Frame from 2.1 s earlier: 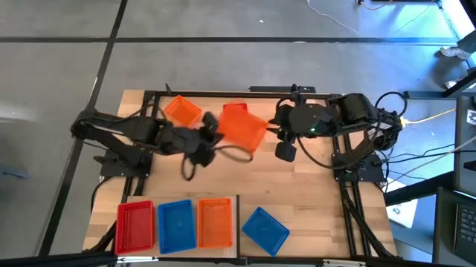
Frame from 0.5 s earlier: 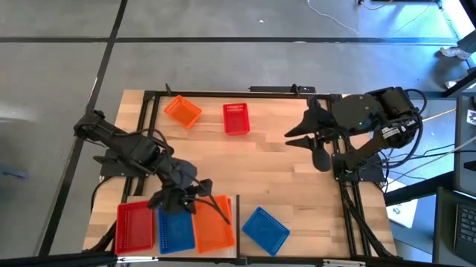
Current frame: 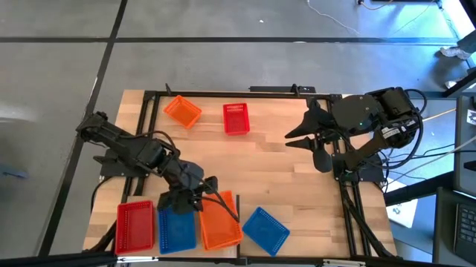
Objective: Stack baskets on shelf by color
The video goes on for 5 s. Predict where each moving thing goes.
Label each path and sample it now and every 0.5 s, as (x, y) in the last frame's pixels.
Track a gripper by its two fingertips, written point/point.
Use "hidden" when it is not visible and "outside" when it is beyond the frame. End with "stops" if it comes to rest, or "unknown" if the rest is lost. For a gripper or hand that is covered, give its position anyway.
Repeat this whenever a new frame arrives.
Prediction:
robot's left gripper: (202, 211)/(202, 211) (208, 207)/(205, 208) (208, 207)/(204, 209) (207, 202)/(204, 204) (207, 150)/(206, 154) (189, 135)/(190, 138) (170, 120)/(173, 122) stops
robot's right gripper: (285, 146)/(285, 139) (285, 146)/(285, 139) (285, 146)/(285, 139) (285, 146)/(285, 139) (286, 139)/(286, 133) (277, 165)/(275, 160) (256, 145)/(256, 140) (252, 132)/(251, 128) (246, 135)/(245, 131) (246, 135)/(245, 131) (250, 126)/(250, 126)

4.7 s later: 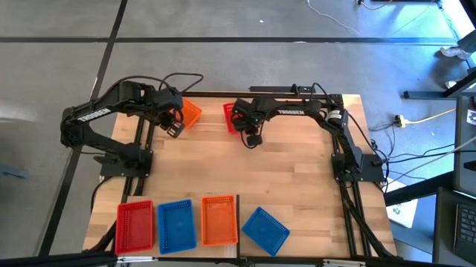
red plastic basket: (237, 117) (235, 111) (232, 104) (230, 99) (230, 99) (230, 98) (230, 96) (229, 98) (226, 95) (215, 107) (197, 128)
robot's left gripper: (169, 119)/(172, 121) (170, 119)/(172, 121) (199, 104)/(202, 105) (212, 86)/(214, 89) (218, 82)/(219, 86) (215, 76)/(217, 79) (214, 74)/(216, 78) (215, 78)/(215, 78) (216, 79)/(216, 79) (207, 79)/(207, 79) (184, 101)/(184, 101)
robot's right gripper: (247, 132)/(246, 130) (251, 123)/(251, 123) (242, 115)/(242, 115) (241, 116)/(241, 116) (241, 115)/(241, 115) (242, 115)/(242, 115) (242, 112)/(242, 112) (241, 115)/(241, 115) (240, 118)/(240, 116) (238, 123)/(237, 119) (247, 125)/(247, 119)

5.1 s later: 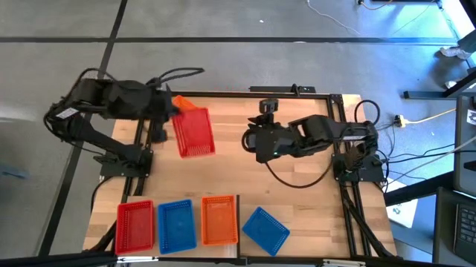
red plastic basket: (193, 133) (169, 167) (144, 202) (136, 212) (133, 217) (133, 220) (135, 222) stops
robot's left gripper: (182, 111)/(182, 111) (148, 146)/(148, 146) (138, 177)/(138, 177) (127, 192)/(127, 192) (124, 195)/(124, 195) (127, 196)/(127, 196) (125, 199)/(125, 201) (119, 205)/(119, 209) (119, 211)/(119, 215) (111, 224)/(111, 226) (116, 220)/(116, 221)

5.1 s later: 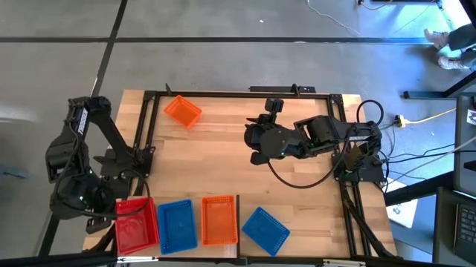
robot's left gripper: (116, 220)/(116, 220) (116, 217)/(116, 217) (109, 219)/(109, 219) (108, 220)/(108, 220) (119, 218)/(119, 218) (116, 218)/(116, 218) (125, 215)/(125, 215) (126, 212)/(126, 212) (124, 215)/(124, 215) (126, 212)/(126, 212) (115, 215)/(115, 215)
robot's right gripper: (246, 124)/(248, 119) (246, 124)/(248, 119) (246, 122)/(247, 116) (242, 134)/(242, 128) (239, 138)/(239, 132) (239, 137)/(239, 131) (239, 137)/(239, 131) (239, 137)/(239, 131) (239, 137)/(239, 131) (238, 137)/(239, 131) (234, 142)/(234, 136)

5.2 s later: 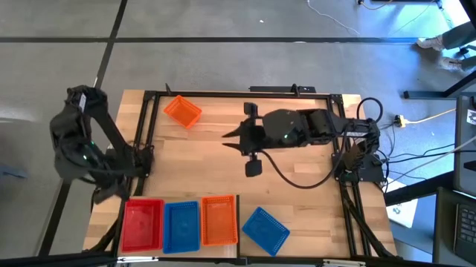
robot's left gripper: (129, 201)/(129, 201) (136, 189)/(136, 189) (133, 184)/(133, 186) (132, 194)/(132, 198) (128, 199)/(128, 203) (136, 197)/(136, 201) (162, 158)/(162, 162) (164, 135)/(165, 139) stops
robot's right gripper: (223, 145)/(223, 138) (221, 140)/(221, 133) (222, 140)/(222, 134) (222, 140)/(222, 134) (222, 140)/(222, 134) (222, 140)/(222, 134) (253, 125)/(255, 120) (280, 145)/(282, 141) (285, 190)/(289, 187) (271, 208)/(275, 206) (269, 214)/(272, 212)

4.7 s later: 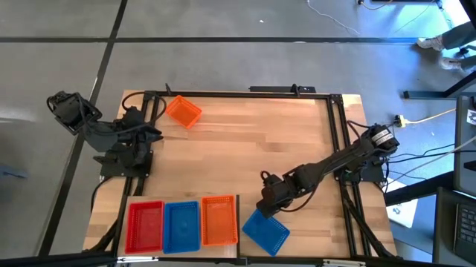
blue plastic basket: (266, 231) (266, 231) (266, 230) (266, 226) (282, 203) (243, 175) (211, 177) (211, 158) (217, 126) (221, 100) (221, 98)
robot's left gripper: (163, 134)/(164, 138) (163, 134)/(164, 138) (163, 134)/(164, 138) (163, 135)/(164, 139) (163, 136)/(163, 140) (163, 136)/(164, 141) (163, 136)/(164, 141) (175, 140)/(174, 145) (188, 115)/(190, 120) (205, 111)/(209, 116) (205, 104)/(209, 109)
robot's right gripper: (271, 210)/(274, 208) (269, 215)/(272, 213) (268, 218)/(271, 216) (269, 213)/(269, 213) (289, 188)/(290, 188) (246, 155)/(246, 155) (215, 163)/(215, 163) (220, 137)/(220, 137) (232, 97)/(232, 97) (233, 89)/(233, 89) (234, 89)/(234, 89)

